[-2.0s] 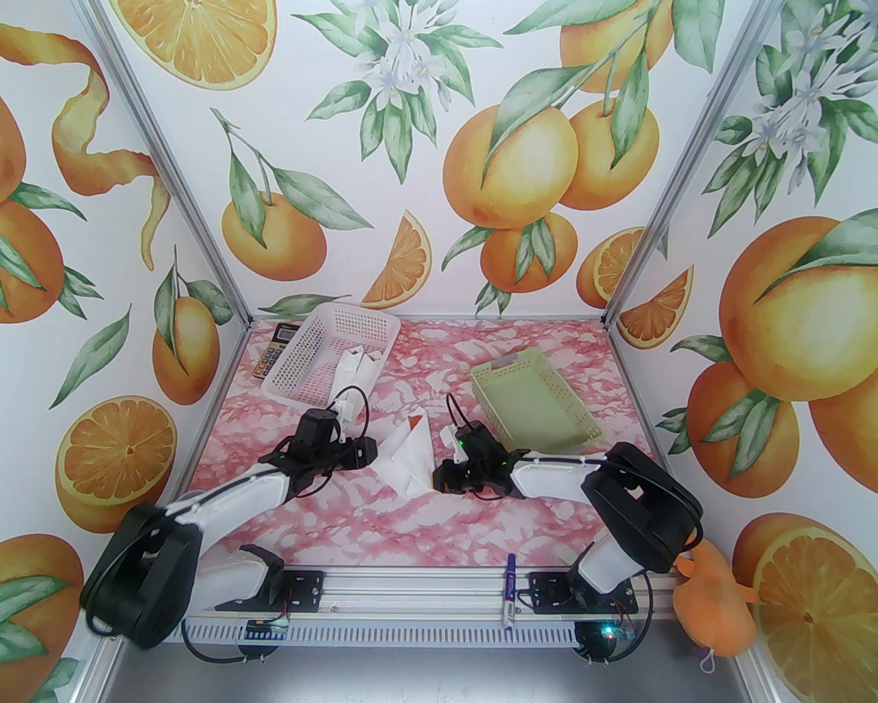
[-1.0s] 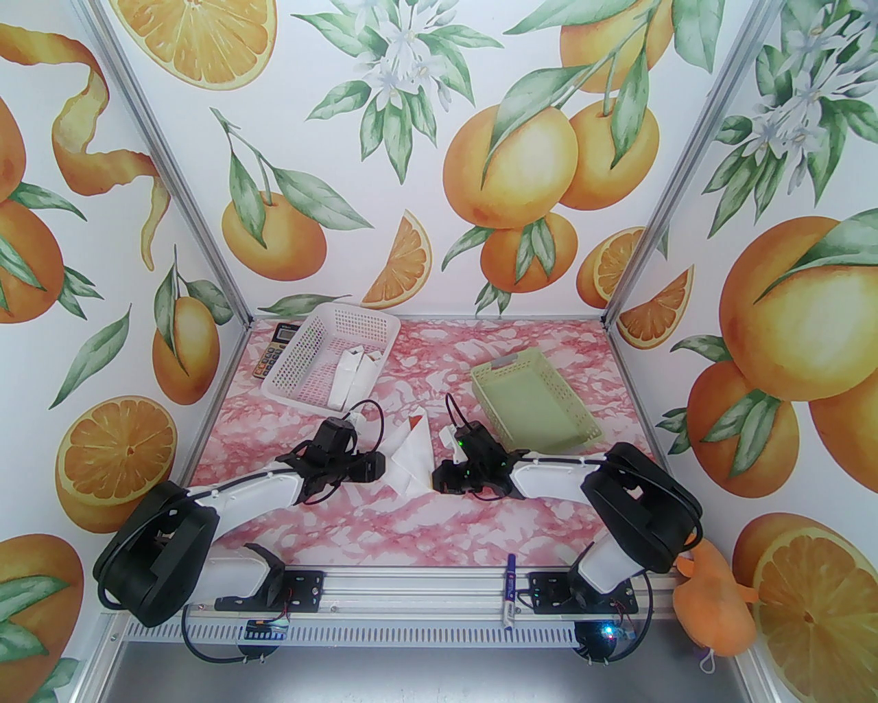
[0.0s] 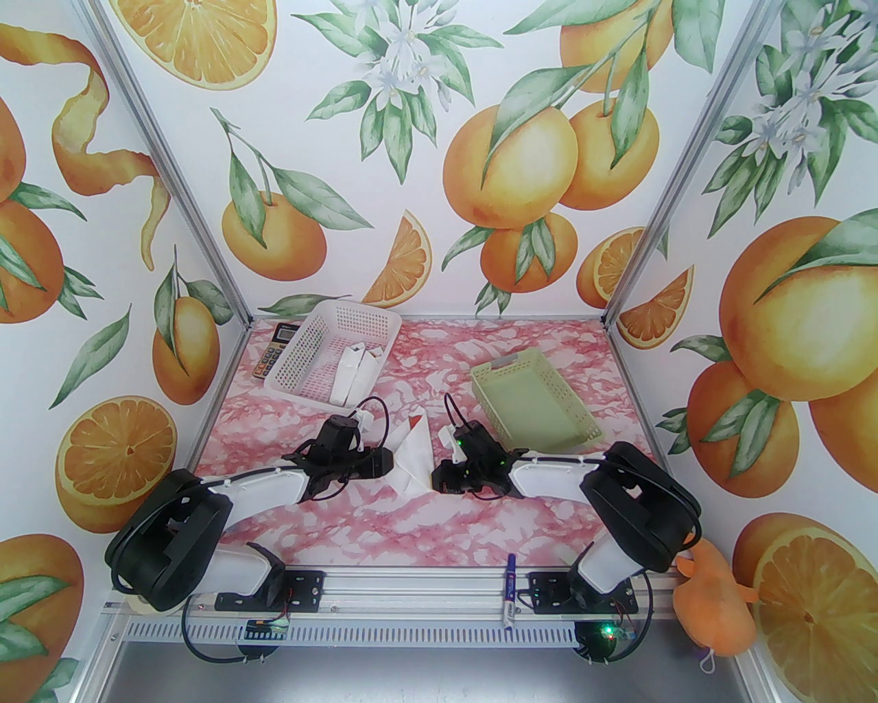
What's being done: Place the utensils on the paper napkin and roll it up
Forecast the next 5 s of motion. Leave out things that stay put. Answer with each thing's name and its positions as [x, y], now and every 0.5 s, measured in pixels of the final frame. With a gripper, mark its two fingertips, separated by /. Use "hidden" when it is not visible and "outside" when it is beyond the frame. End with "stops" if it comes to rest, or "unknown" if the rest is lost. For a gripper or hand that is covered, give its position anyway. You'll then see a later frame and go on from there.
left gripper: [392, 463]/[392, 459] [395, 457]/[395, 453] [384, 461]/[384, 457] [390, 457]/[390, 453] [401, 449]/[401, 445] [415, 444]/[415, 440] [427, 444]/[427, 440] [435, 445]/[435, 441] stops
right gripper: [432, 482]/[432, 478] [432, 482]/[432, 478] [432, 482]/[432, 478] [431, 481]/[431, 476] [428, 479]/[428, 475] [428, 479]/[428, 475] [427, 479]/[427, 475] [426, 478]/[426, 474] [424, 472]/[424, 468] [421, 465]/[421, 461] [417, 473]/[417, 469]

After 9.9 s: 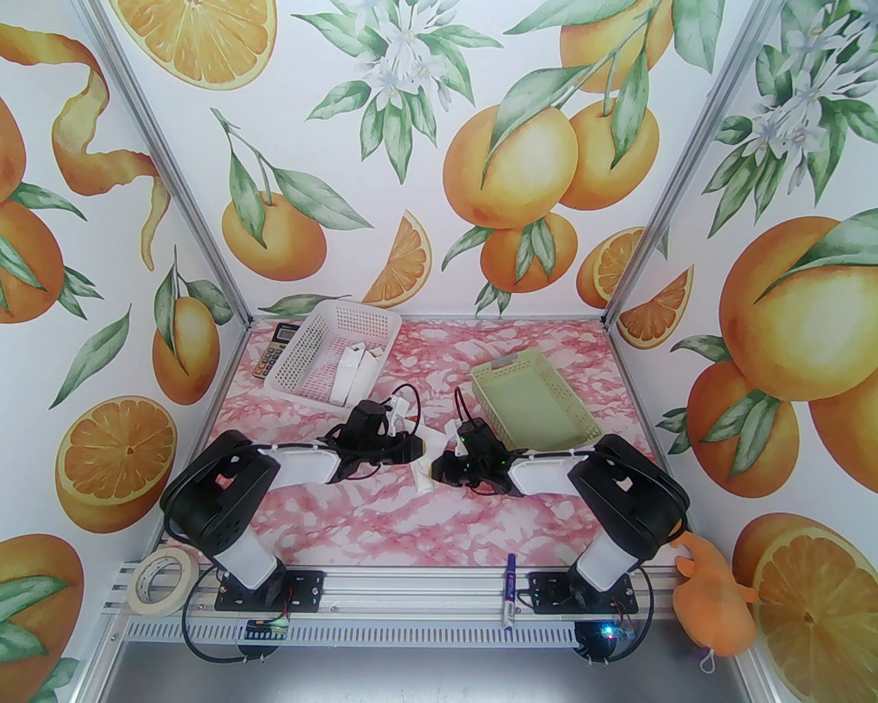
left gripper: [423, 450]/[423, 446] [427, 445]/[427, 441] [428, 440]/[428, 436] [428, 439]/[428, 434] [428, 437]/[428, 433] [428, 437]/[428, 432] [428, 437]/[428, 432] [428, 426]/[428, 422] [428, 419]/[428, 414] [429, 426]/[429, 422] [431, 434]/[431, 430]

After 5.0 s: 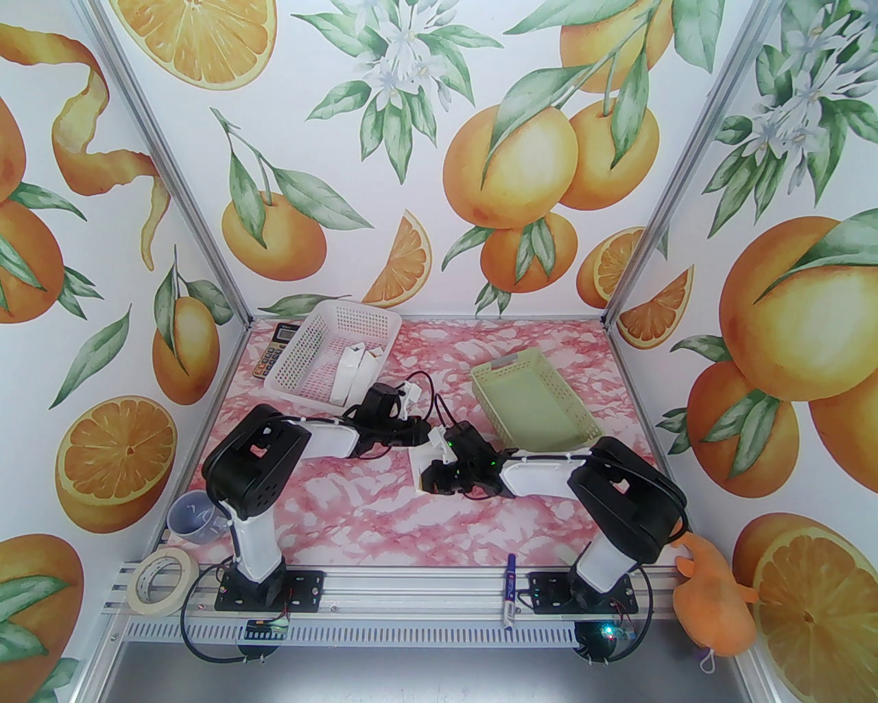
left gripper: [431, 434]/[431, 430] [432, 435]/[432, 431] [433, 435]/[433, 431] [434, 435]/[434, 431] [434, 435]/[434, 431] [432, 435]/[432, 431] [425, 420]/[425, 416] [423, 433]/[423, 429] [420, 447]/[420, 442] [419, 454]/[419, 450] [419, 454]/[419, 449]
right gripper: [421, 481]/[421, 476] [425, 484]/[425, 480] [428, 478]/[428, 474] [432, 470]/[432, 465] [431, 460]/[431, 456] stops

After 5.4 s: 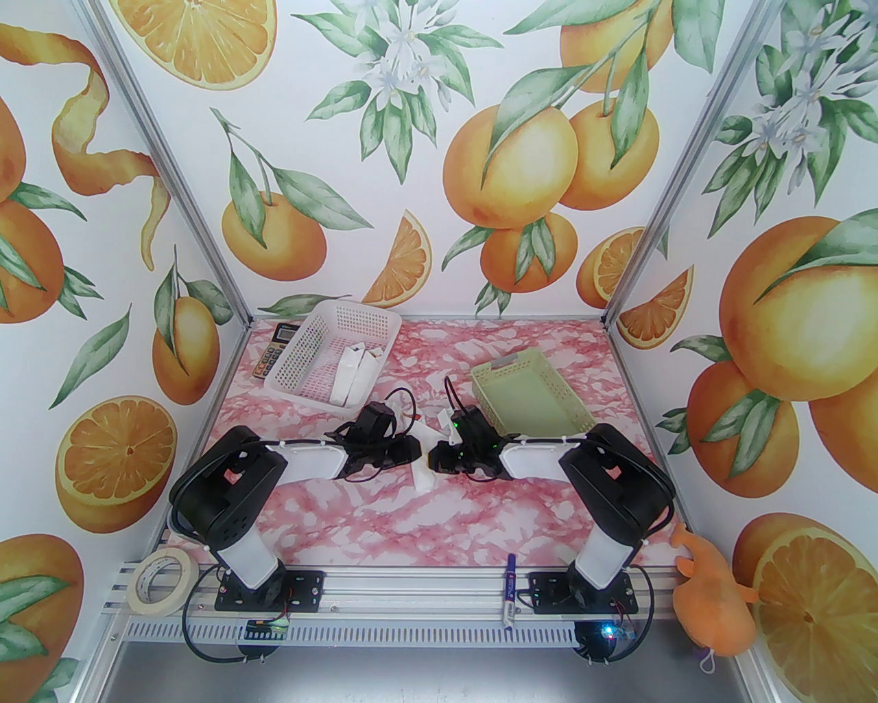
white paper napkin: [425, 450] [426, 450] [430, 454] [433, 456] [434, 455] [434, 450] [435, 441] [438, 429] [441, 413] [443, 396] [433, 394]
orange plastic utensils: [421, 446] [425, 446] [431, 448] hidden hidden hidden [429, 434] [432, 421] [435, 407] [438, 390] [426, 389]
left gripper: [420, 453]/[420, 449] [422, 453]/[422, 449] [426, 455]/[426, 451] [424, 458]/[424, 454] [423, 459]/[423, 454] [423, 455]/[423, 451] [423, 448]/[423, 444] [421, 439]/[416, 434] [415, 427]/[403, 420] [409, 415]/[392, 406] [421, 410]/[405, 396]
right gripper: [428, 461]/[428, 457] [428, 461]/[428, 457] [431, 464]/[431, 459] [445, 457]/[446, 453] [444, 461]/[458, 472] [435, 462]/[454, 481] [428, 458]/[445, 478] [429, 450]/[442, 467] [433, 438]/[440, 448] [436, 424]/[439, 428] [427, 429]/[430, 432]

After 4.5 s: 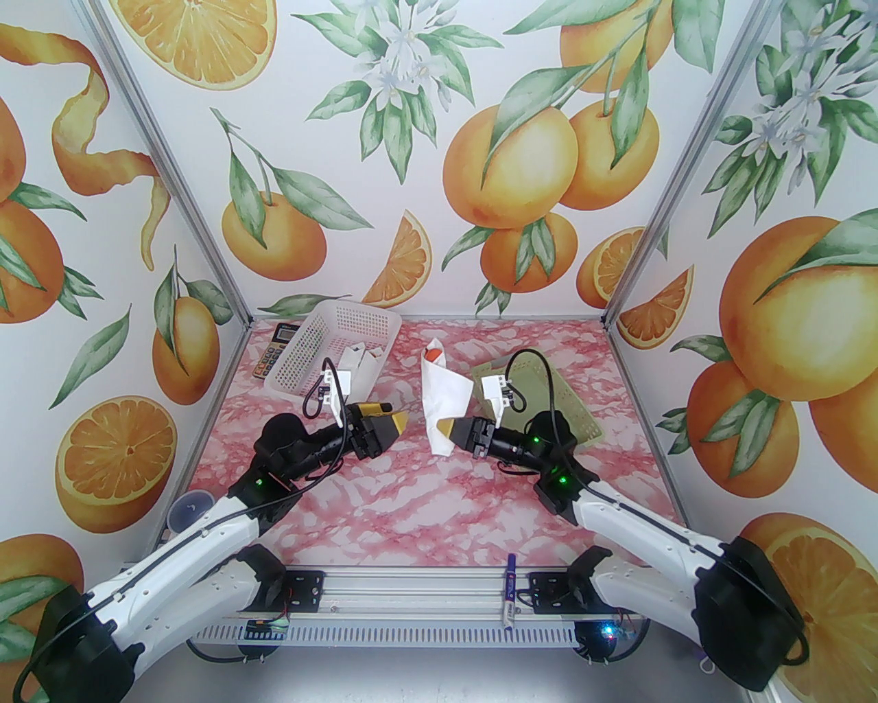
white paper napkin: [443, 395] [433, 394] [428, 398] [428, 404] [427, 405] [428, 406] [430, 406] [429, 402] stops
orange plastic utensils: [438, 390] [426, 389] [421, 393] stops
left gripper: [409, 415]/[392, 406] [421, 410]/[405, 396] [425, 403]/[414, 394] [425, 401]/[420, 397] [425, 401]/[420, 397] [428, 401]/[423, 397] stops
right gripper: [436, 424]/[439, 428] [427, 429]/[430, 433] [423, 435]/[426, 438] [430, 440]/[434, 438] [455, 437]/[462, 412] [456, 409]/[460, 390] [456, 394]/[458, 388] [449, 381]/[452, 377] [439, 377]/[441, 373] [438, 374]/[441, 368] [439, 371]/[443, 364]

